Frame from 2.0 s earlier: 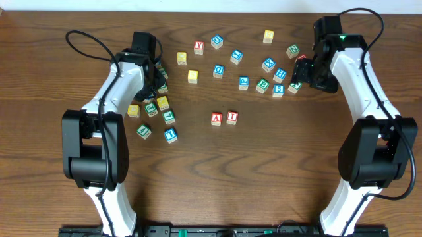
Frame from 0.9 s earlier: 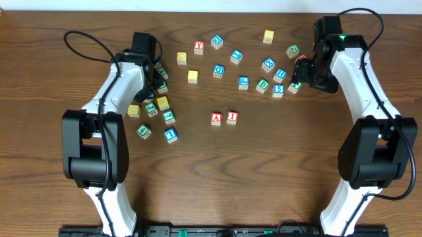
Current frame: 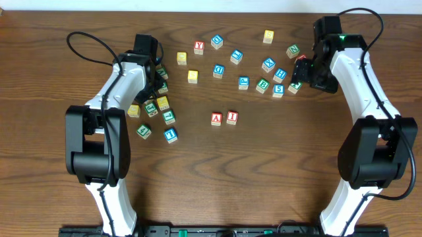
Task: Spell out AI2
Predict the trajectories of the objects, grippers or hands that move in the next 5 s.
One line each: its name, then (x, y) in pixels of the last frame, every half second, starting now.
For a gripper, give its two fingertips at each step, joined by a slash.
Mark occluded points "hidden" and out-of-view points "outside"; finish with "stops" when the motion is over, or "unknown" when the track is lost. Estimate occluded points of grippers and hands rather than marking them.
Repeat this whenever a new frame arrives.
robot's left gripper: (142, 95)/(151, 87) (141, 94)/(151, 87) (140, 94)/(149, 87) (141, 98)/(150, 91) (142, 98)/(150, 92) (143, 98)/(149, 93) (140, 89)/(147, 85) (156, 88)/(164, 84) (211, 104)/(219, 104) (246, 110)/(254, 111) (247, 114)/(255, 115)

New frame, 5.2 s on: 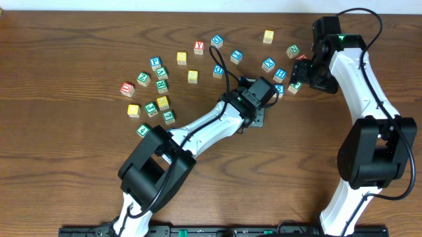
robot's left gripper: (246, 113)/(253, 114) (243, 116)/(251, 117) (240, 116)/(254, 118) (231, 99)/(246, 101) (159, 91)/(176, 88) (129, 99)/(146, 93) (129, 99)/(146, 93) (116, 99)/(132, 92) (102, 100)/(118, 93) (102, 103)/(118, 95) (102, 104)/(118, 97)
robot's right gripper: (295, 82)/(321, 88) (295, 82)/(321, 89) (295, 82)/(321, 89) (296, 82)/(320, 88) (269, 84)/(283, 86) (236, 86)/(240, 86) (230, 97)/(231, 97) (224, 105)/(224, 105) (209, 122)/(210, 122) (213, 128)/(215, 127) (213, 121)/(216, 120)

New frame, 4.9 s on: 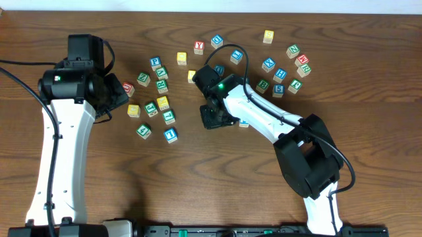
red I block: hidden (230, 117) (230, 117) hidden hidden hidden hidden hidden (236, 108) (231, 105) hidden
robot's right gripper: (214, 123)/(217, 123) (211, 111)/(214, 110) (216, 117)/(218, 116) (222, 125)/(225, 125) (225, 119)/(229, 119) (229, 112)/(231, 111) (241, 104)/(241, 104) (245, 109)/(245, 109) (243, 107)/(243, 107) (236, 102)/(237, 102) (234, 102)/(235, 102)

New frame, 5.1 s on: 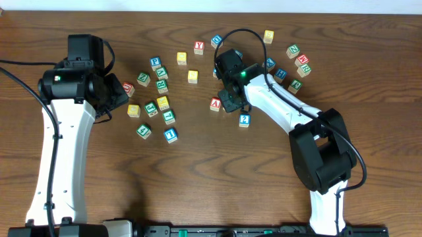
robot's right gripper: (233, 102)/(235, 101) (227, 102)/(231, 99) (225, 100)/(230, 96) (224, 94)/(226, 94) (224, 96)/(224, 96) (220, 95)/(220, 95) (219, 96)/(219, 96) (220, 97)/(220, 97) (220, 95)/(220, 95) (230, 100)/(230, 100) (229, 104)/(230, 104)

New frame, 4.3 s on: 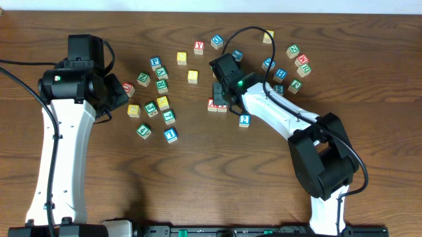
blue 2 block: (245, 120) (245, 120) (245, 120) (245, 120) (245, 120) hidden hidden hidden (239, 105) stops
robot's left gripper: (102, 105)/(118, 97) (102, 105)/(118, 97) (102, 105)/(118, 97) (102, 105)/(118, 97) (102, 105)/(118, 97) (102, 105)/(118, 97) (100, 106)/(120, 96) (99, 106)/(120, 96) (95, 108)/(125, 94) stops
robot's right gripper: (226, 95)/(226, 95) (230, 103)/(230, 103) (229, 104)/(230, 104) (233, 101)/(234, 101) (248, 123)/(248, 123) (245, 131)/(246, 131) (244, 124)/(246, 124) (240, 110)/(240, 110) (252, 100)/(252, 100) (248, 100)/(249, 100) (244, 104)/(246, 104)

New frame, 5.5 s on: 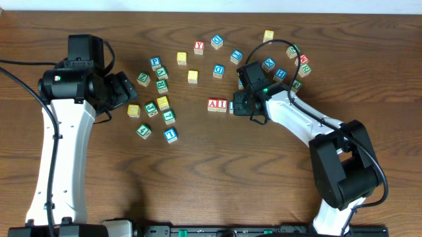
robot's right gripper: (241, 106)/(243, 107) (241, 107)/(242, 107) (239, 103)/(240, 103) (244, 105)/(245, 105) (244, 109)/(245, 109) (242, 110)/(243, 110) (240, 110)/(241, 110) (239, 108)/(240, 108) (236, 104)/(237, 104) (233, 98)/(235, 98) (231, 95)/(233, 95)

